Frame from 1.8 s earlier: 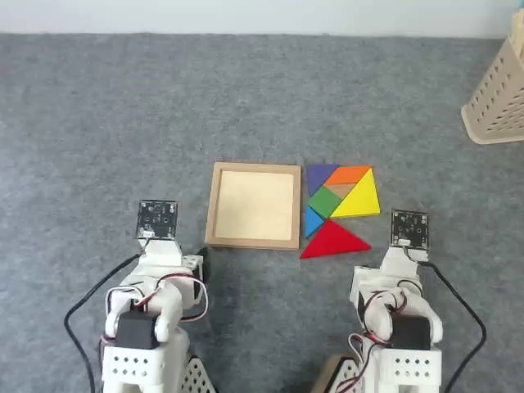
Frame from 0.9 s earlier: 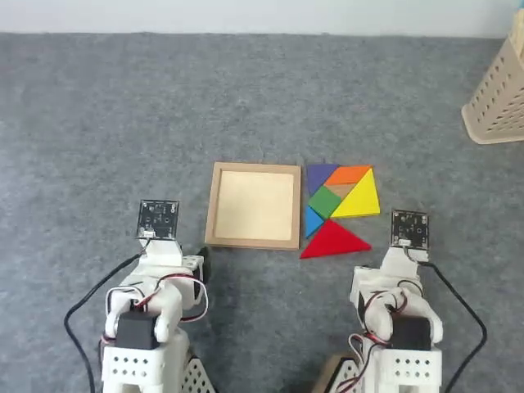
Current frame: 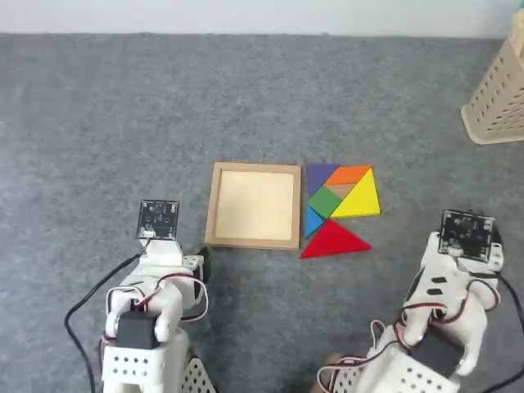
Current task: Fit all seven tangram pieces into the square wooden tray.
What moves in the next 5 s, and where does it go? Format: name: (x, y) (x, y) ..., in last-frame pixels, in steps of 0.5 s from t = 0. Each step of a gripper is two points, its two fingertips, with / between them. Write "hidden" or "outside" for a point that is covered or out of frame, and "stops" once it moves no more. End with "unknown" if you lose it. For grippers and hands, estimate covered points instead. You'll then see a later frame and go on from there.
large yellow triangle: (360, 200) (360, 200) (360, 200) (360, 200) (371, 206) (381, 212) (391, 218) (401, 226) (404, 228) stops
right gripper: (432, 260)/(440, 262) (411, 209)/(419, 210) (386, 203)/(394, 204) (360, 197)/(368, 199) (370, 202)/(378, 204) (379, 207)/(388, 210) (386, 213)/(399, 217) (391, 219)/(412, 226) (394, 220)/(422, 234) (392, 218)/(423, 236) (389, 218)/(421, 236)

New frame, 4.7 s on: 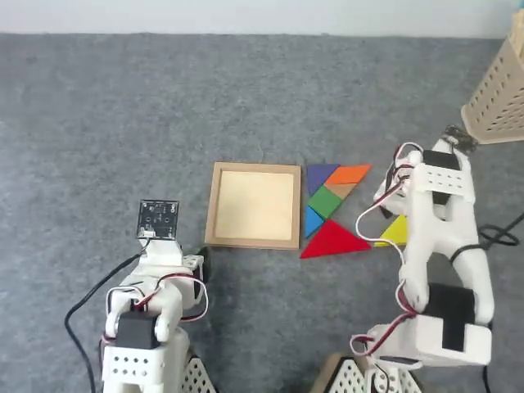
large yellow triangle: (404, 228) (404, 228) (404, 228) (404, 227) (404, 222) (403, 218) (356, 199) (311, 190) (275, 197) (255, 207) (251, 210)
right gripper: (389, 217)/(422, 236) (390, 219)/(421, 236) (390, 220)/(420, 237) (391, 219)/(420, 235) (391, 214)/(419, 228) (391, 209)/(418, 222) (344, 194)/(371, 196) (299, 193)/(323, 182) (262, 199)/(287, 191) (240, 206)/(268, 200) (259, 193)/(287, 187)

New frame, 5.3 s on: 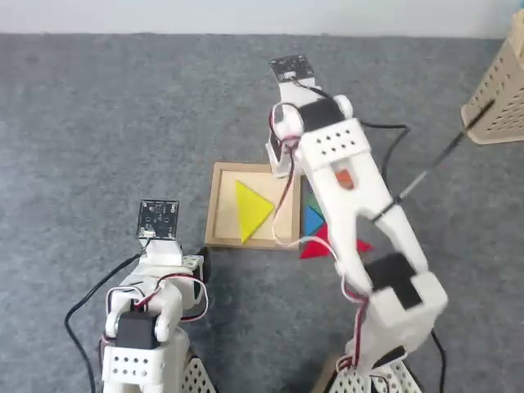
large yellow triangle: (251, 210) (251, 210) (251, 210) (232, 200) (232, 198) (232, 196) (258, 192) stops
large red triangle: (333, 242) (333, 242) (333, 242) (333, 242) (333, 242) (333, 242) (346, 244) stops
square wooden tray: (254, 205) (254, 205) (254, 205) (252, 205) (254, 203) (256, 201) (280, 197) stops
green square: (324, 202) hidden hidden (324, 202) hidden hidden (347, 199) hidden hidden hidden hidden
small blue triangle: (312, 221) (312, 221) hidden hidden hidden (312, 221) (333, 214) hidden hidden hidden hidden
right gripper: (296, 170)/(318, 166) (314, 218)/(323, 214) (296, 221)/(303, 218) (255, 210)/(262, 205) (276, 203)/(282, 200) (296, 197)/(303, 195) (333, 193)/(340, 191) (340, 205)/(348, 203) (340, 221)/(347, 219) stops

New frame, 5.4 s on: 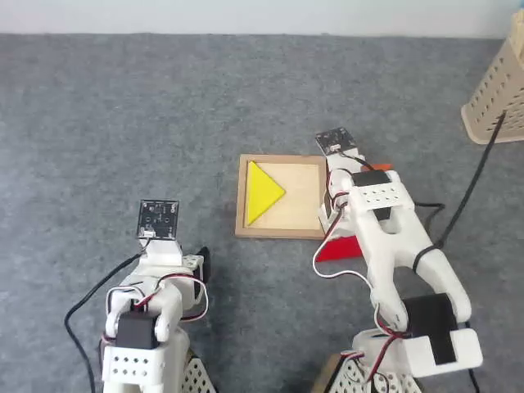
right gripper: (337, 228)/(351, 224) (335, 232)/(353, 228) (335, 232)/(353, 228) (335, 232)/(353, 228) (335, 232)/(353, 228) (335, 232)/(353, 228) (335, 232)/(353, 228) (335, 232)/(353, 228) (348, 228)/(366, 225) (361, 216)/(381, 215) (346, 214)/(372, 215)

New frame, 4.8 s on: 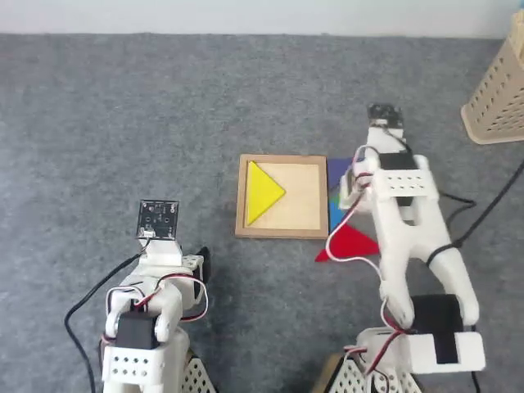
large red triangle: (348, 245) (348, 245) (350, 243) (369, 235) (409, 217) (409, 217) (409, 217) (415, 205) (420, 195) stops
right gripper: (362, 205)/(385, 205) (322, 229)/(352, 230) (329, 244)/(363, 248) (355, 227)/(386, 235) (398, 204)/(427, 221) (395, 200)/(428, 222) (395, 194)/(431, 219) (400, 190)/(434, 213) (402, 185)/(437, 205) (400, 176)/(437, 188) (401, 182)/(437, 203)

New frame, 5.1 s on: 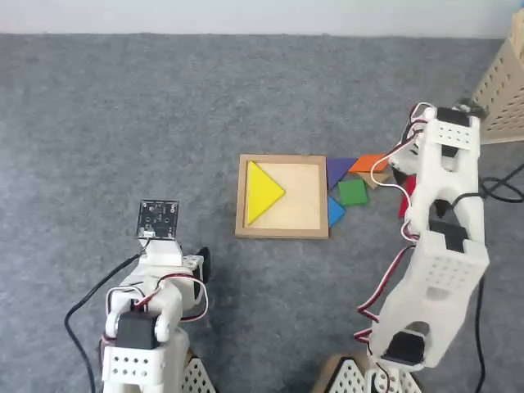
large red triangle: (420, 195) (420, 195) (420, 195) (420, 195) (410, 195) stops
right gripper: (401, 183)/(437, 208) (400, 179)/(434, 206) (409, 178)/(439, 206) (413, 176)/(441, 206) (414, 177)/(441, 206) (419, 172)/(452, 200) (411, 173)/(446, 199) (399, 175)/(435, 200) (398, 172)/(430, 199) (397, 175)/(429, 201) (394, 178)/(427, 202)

